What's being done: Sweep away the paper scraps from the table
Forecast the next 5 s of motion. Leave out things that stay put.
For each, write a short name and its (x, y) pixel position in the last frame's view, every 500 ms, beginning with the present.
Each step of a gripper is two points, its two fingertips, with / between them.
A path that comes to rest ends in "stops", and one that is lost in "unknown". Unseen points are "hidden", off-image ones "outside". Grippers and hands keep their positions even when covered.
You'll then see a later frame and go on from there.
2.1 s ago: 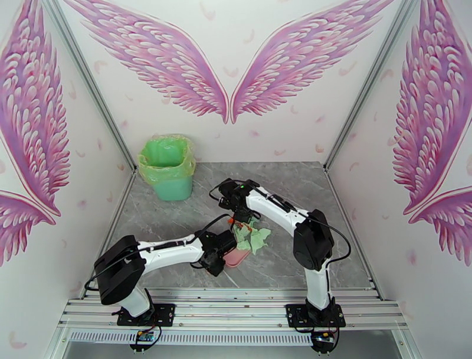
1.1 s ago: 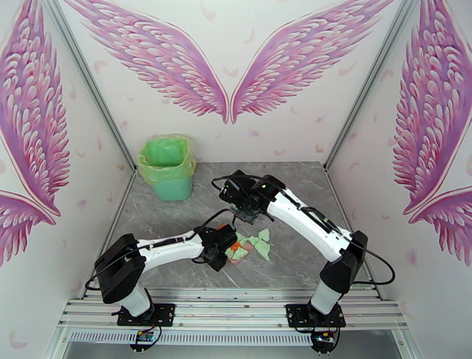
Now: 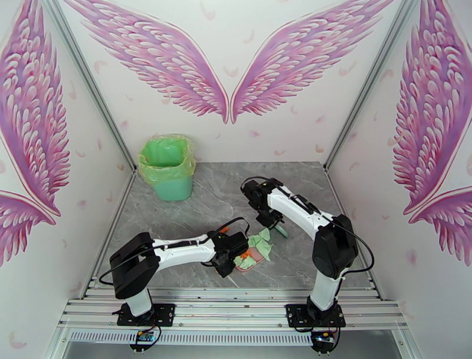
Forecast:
pink dustpan: (244, 258) (247, 256) (249, 255) (248, 252) (246, 242) (239, 221) (214, 186) (182, 161) (160, 154) (155, 151) (156, 147)
green hand brush: (278, 227) (269, 233) (262, 236) (262, 231) (273, 225) (282, 221) (280, 225) (274, 226) (272, 227) (266, 233) (265, 231)
orange paper scrap: (246, 255) (249, 253) (252, 251) (252, 247) (248, 238) (240, 217) (215, 182) (184, 156) (162, 151) hidden hidden
large green paper scrap: (264, 250) (264, 256) (265, 260) (268, 257) (267, 255) (268, 256) stops
small green paper scrap: (264, 235) (264, 243) (264, 249) (264, 247) (261, 239) hidden (262, 234) (262, 234) (261, 234) hidden hidden
green paper scrap: (246, 262) (248, 261) (249, 259) (249, 256) (244, 248) (236, 227) (212, 193) (182, 167) (162, 159) hidden hidden
green paper scrap: (251, 242) (254, 243) (255, 244) hidden (244, 226) (234, 205) (220, 182) hidden hidden hidden hidden
green paper scrap: (256, 239) (257, 244) (258, 249) (256, 255) (253, 246) (246, 224) (223, 189) (192, 161) (169, 154) (162, 151) hidden
left gripper: (229, 260)/(232, 264) (232, 258)/(235, 262) (234, 257)/(237, 261) (234, 255)/(237, 258) (231, 247)/(234, 251) (223, 228)/(226, 232) (199, 196)/(202, 199) (169, 170)/(173, 173) (150, 160)/(153, 163) (147, 157)/(150, 160) (153, 154)/(153, 154)
right gripper: (273, 225)/(277, 222) (265, 230)/(270, 227) (259, 232)/(263, 229) (258, 228)/(263, 225) (270, 223)/(275, 220) (280, 220)/(284, 217) (279, 224)/(282, 221) (276, 226)/(278, 222) (274, 227)/(276, 222) (269, 233)/(270, 229) (269, 232)/(270, 228)

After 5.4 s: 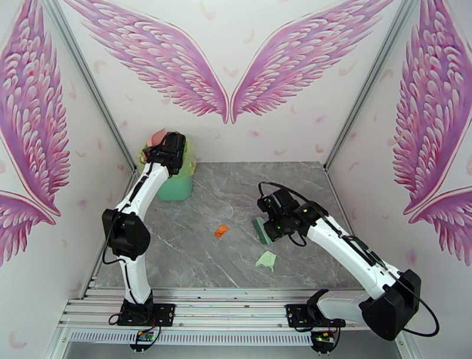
pink dustpan: (157, 143) (150, 136) (170, 154) (185, 189) (201, 228) (201, 233) (203, 232) (205, 230) (207, 231) (212, 233) (219, 230)
green hand brush: (265, 230) (265, 230) (263, 225) (251, 219) (238, 212) (227, 213) (224, 213) (235, 214) (253, 218) (270, 222) (271, 228)
orange paper scrap: (221, 231) (221, 231) (221, 231) (221, 231) (221, 231) (219, 228) (222, 227) (231, 228) (243, 229) (251, 228) (251, 228)
left gripper: (158, 153)/(156, 149) (151, 149)/(149, 146) (155, 171)/(159, 174) (171, 200)/(174, 203) (188, 231)/(191, 234) (187, 235)/(190, 238) (189, 235)/(192, 238) (190, 234)/(193, 237) (193, 234)/(196, 238) (199, 235)/(202, 238) (206, 233)/(209, 236)
right gripper: (269, 231)/(269, 227) (270, 231)/(270, 226) (268, 226)/(268, 222) (257, 220)/(257, 215) (246, 214)/(246, 209) (235, 213)/(235, 208) (232, 212)/(232, 207) (242, 212)/(243, 208) (260, 218)/(261, 213) (279, 225)/(279, 220) (280, 231)/(280, 226)

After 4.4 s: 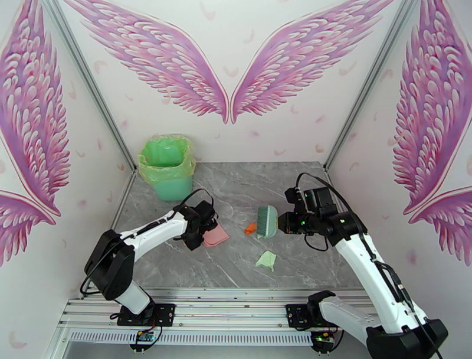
pink dustpan: (211, 233) (218, 231) (218, 230) (217, 230) (217, 229) (217, 229) (217, 229) (218, 229) stops

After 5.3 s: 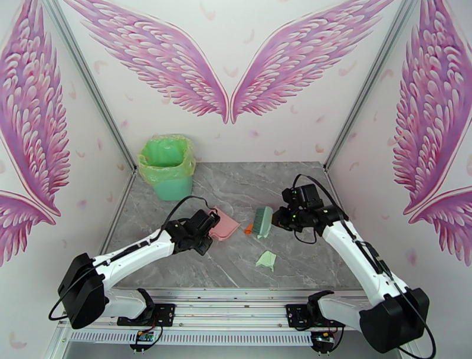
pink dustpan: (221, 225) (224, 234) (227, 239) (227, 238) (228, 238) (228, 240) (231, 240) (233, 240) (237, 238) (240, 237) (242, 236)
green hand brush: (265, 222) (263, 222) (265, 223) (275, 234) (281, 261) (275, 242) (283, 225) (288, 213) (280, 213) (264, 220) (251, 227)
orange paper scrap: (249, 229) (248, 231) (251, 234) (257, 237) (257, 235) (255, 227) (254, 223) (253, 221) (253, 221) (251, 221) hidden
large green paper scrap: (266, 260) (266, 260) (266, 260) (266, 260) (265, 256) (259, 238) (257, 234) (256, 230) (256, 230) (253, 231) (242, 237)
small green paper scrap: (263, 234) (263, 235) (266, 238) (268, 240) (268, 238) (267, 230) (267, 228) (266, 226) (266, 226) (261, 227) (247, 233)
left gripper: (206, 233)/(209, 236) (209, 238)/(212, 242) (212, 241)/(215, 245) (213, 241)/(215, 244) (213, 240)/(216, 243) (214, 241)/(216, 245) (216, 241)/(218, 245) (218, 240)/(221, 244) (221, 238)/(224, 242) (226, 237)/(229, 241) (227, 236)/(230, 239)
right gripper: (272, 222)/(274, 216) (269, 221)/(270, 216) (270, 222)/(272, 218) (283, 235)/(284, 230) (288, 259)/(289, 254) (281, 241)/(282, 236) (286, 223)/(287, 218) (287, 209)/(289, 205) (277, 208)/(280, 205) (260, 214)/(263, 212) (248, 220)/(251, 218)

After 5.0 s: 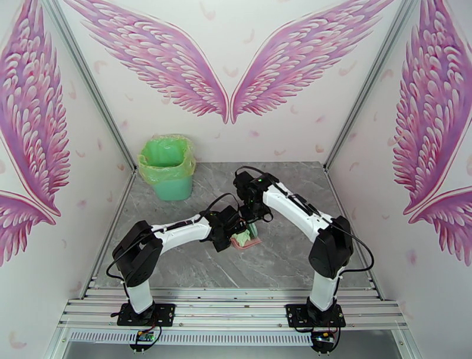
pink dustpan: (242, 236) (245, 233) (237, 209) (229, 185) (192, 157) (161, 149) (153, 144) (153, 141) (148, 140) (150, 141) (157, 145)
green hand brush: (251, 227) (265, 220) (277, 224) (290, 229) (292, 230) (288, 230) (286, 229) stops
orange paper scrap: hidden (241, 225) (233, 201) (224, 177) (181, 150) hidden hidden hidden hidden hidden hidden
large green paper scrap: (242, 237) (245, 235) (237, 212) (229, 189) (194, 160) (164, 151) hidden (178, 157) hidden hidden hidden
small green paper scrap: (247, 233) (252, 232) (245, 209) (239, 186) (202, 157) (170, 148) hidden hidden hidden hidden hidden
left gripper: (227, 236)/(230, 239) (229, 235)/(232, 239) (220, 215)/(223, 218) (210, 194)/(213, 198) (176, 169)/(179, 172) (150, 159)/(154, 162) (151, 155)/(152, 154) (156, 153)/(154, 150) (152, 152)/(150, 148) (153, 153)/(151, 149) (159, 155)/(157, 151)
right gripper: (248, 220)/(251, 218) (263, 216)/(266, 214) (275, 220)/(279, 218) (288, 224)/(292, 221) (290, 226)/(293, 222) (288, 226)/(290, 222) stops

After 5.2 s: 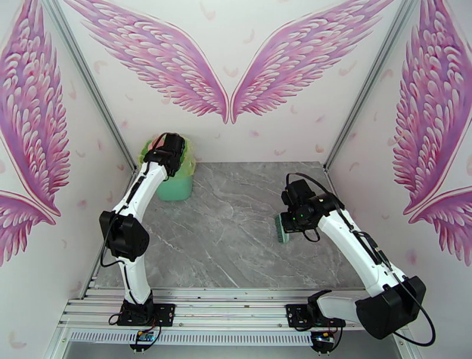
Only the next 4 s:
pink dustpan: (159, 146) (156, 143) (153, 140) hidden hidden hidden (152, 143) (165, 139) (192, 156)
left gripper: (162, 156)/(159, 152) (158, 154)/(156, 150) (156, 152)/(154, 149) (159, 153)/(157, 150) (162, 154)/(160, 151) (163, 155)/(161, 151) (155, 154)/(154, 150) (160, 152)/(161, 152) (180, 169)/(183, 172)

